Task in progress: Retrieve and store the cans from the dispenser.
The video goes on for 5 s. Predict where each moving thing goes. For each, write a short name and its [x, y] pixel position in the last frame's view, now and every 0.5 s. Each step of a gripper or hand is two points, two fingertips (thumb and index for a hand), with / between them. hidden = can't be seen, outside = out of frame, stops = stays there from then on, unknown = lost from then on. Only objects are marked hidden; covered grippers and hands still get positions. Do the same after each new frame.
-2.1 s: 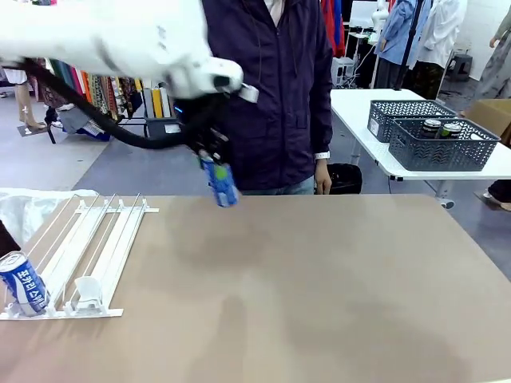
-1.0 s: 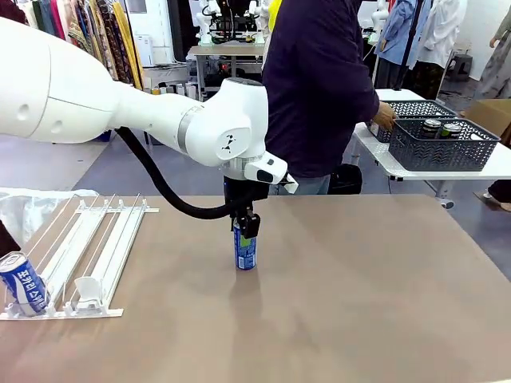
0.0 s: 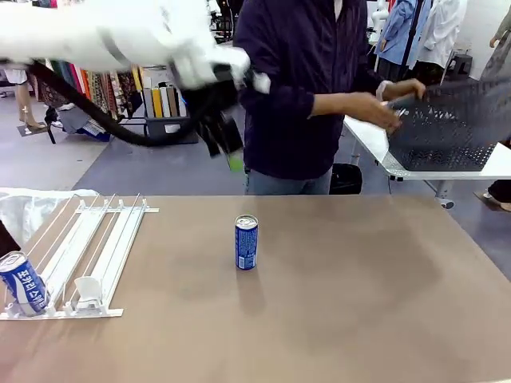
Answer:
blue drink can: [246, 243] [246, 243] [246, 243] [246, 243] [246, 243] [246, 243] [246, 243] [246, 243] [263, 235] [398, 183] [401, 209]
dark gray plastic basket: [451, 115] [406, 214] [416, 233] stops
human hand on the left: [395, 114]/[398, 126] [350, 168]/[347, 192] [356, 177]/[352, 203] [254, 190]/[250, 199] [214, 195]/[209, 203] [215, 195]/[209, 203] [270, 178]/[273, 191] [266, 229]/[260, 240] [275, 217]/[274, 229] [412, 162]/[404, 173] [412, 197]/[427, 205]
human hand on the right: [407, 91]/[421, 96] [405, 165]/[416, 164] [410, 175]/[422, 180] [330, 190]/[335, 195] [311, 192]/[317, 198] [315, 193]/[321, 200] [320, 192]/[327, 199] [334, 191]/[340, 197] [341, 191]/[347, 198] [344, 191]/[349, 198] outside
robot's left gripper: [232, 163]/[214, 152] [73, 100]/[61, 121] outside outside outside outside [22, 224]/outside [29, 235]/outside [30, 249]/outside [25, 270]/outside [33, 275]/outside

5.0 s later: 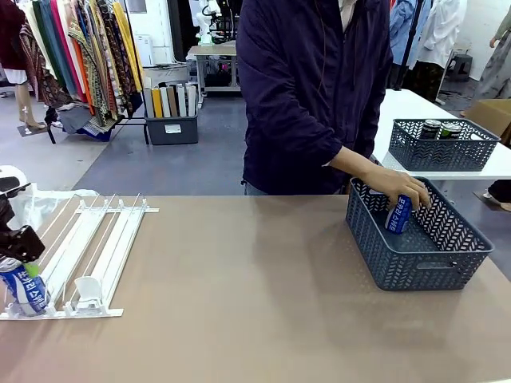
blue drink can: [23, 284] [24, 284] [25, 285] [15, 247] [4, 199] [26, 192] [144, 192] [244, 229] [241, 253] [246, 253] [246, 253]
human hand on the left: [412, 197]/[427, 205] [330, 196]/[335, 205] [247, 196]/[242, 204] [225, 195]/[218, 204] [219, 195]/[212, 204] [219, 195]/[213, 203] [238, 195]/[232, 203] outside outside outside [255, 200]/[244, 207]
human hand on the right: outside outside [316, 192]/[323, 199] [315, 193]/[322, 199] [313, 193]/[321, 200] [316, 193]/[322, 200] [324, 193]/[330, 200] [331, 192]/[338, 199] stops
robot's left gripper: [33, 275]/outside [33, 276]/outside [30, 276]/[2, 279] [19, 250]/outside outside outside [107, 176]/[85, 173] [246, 226]/[231, 216] [244, 253]/[231, 241] [248, 259]/[231, 242] [251, 242]/[228, 221]

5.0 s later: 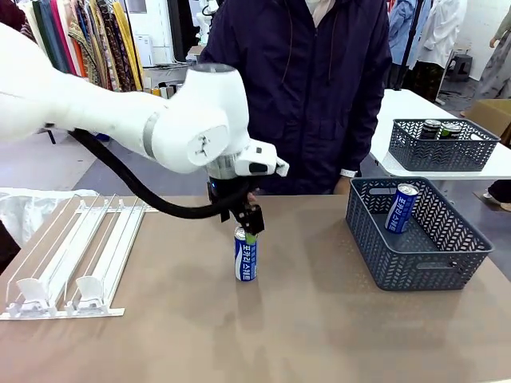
blue drink can: [246, 253] [246, 253] [253, 251] [322, 215] [381, 222] [394, 223] [394, 223] [394, 223] [394, 223] [394, 216] [394, 210]
human hand on the left: [255, 200]/[244, 207] [268, 220]/[232, 239] [270, 238]/[249, 254] [327, 200]/[324, 216] [389, 203]/[396, 217] [344, 178]/[344, 189] [236, 192]/[229, 202] [205, 195]/[200, 204] [233, 194]/[226, 202] [294, 194]/[291, 206] [354, 194]/[357, 210]
human hand on the right: [335, 192]/[341, 199] [336, 192]/[342, 199] [339, 191]/[345, 198] [340, 191]/[346, 198] [340, 191]/[345, 198] [333, 192]/[339, 199] [318, 192]/[325, 199] [315, 192]/[322, 199] [322, 191]/[330, 196] [365, 187]/[374, 187] [409, 182]/[418, 178]
robot's left gripper: [251, 242]/[228, 221] [167, 166]/[140, 163] [13, 181]/[3, 205] outside outside stops

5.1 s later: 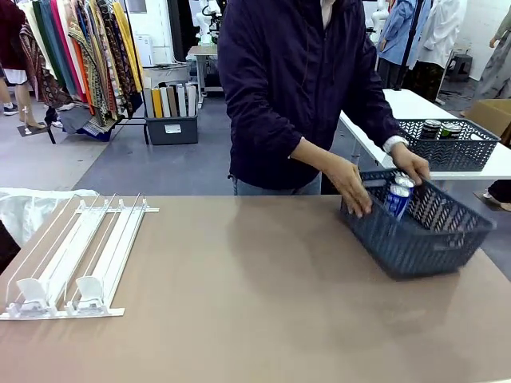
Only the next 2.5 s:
blue drink can: [400, 198] [421, 103] [402, 89] [400, 98] [398, 107] [397, 117]
blue drink can: [394, 208] [430, 106] [412, 92] [411, 101] [410, 110] [409, 119]
dark gray plastic basket: [414, 223] [440, 115] [424, 94] [421, 104] [419, 114] [416, 124]
human hand on the left: [366, 194]/[370, 211] [430, 98]/[431, 108] [423, 83]/[429, 92] [358, 120]/[360, 129] [292, 156]/[291, 166] [227, 193]/[222, 203]
human hand on the right: [418, 181]/[427, 176] [408, 81]/[420, 81] [386, 73]/[394, 73] [362, 112]/[369, 114] [338, 152]/[345, 156] [314, 191]/[321, 197]

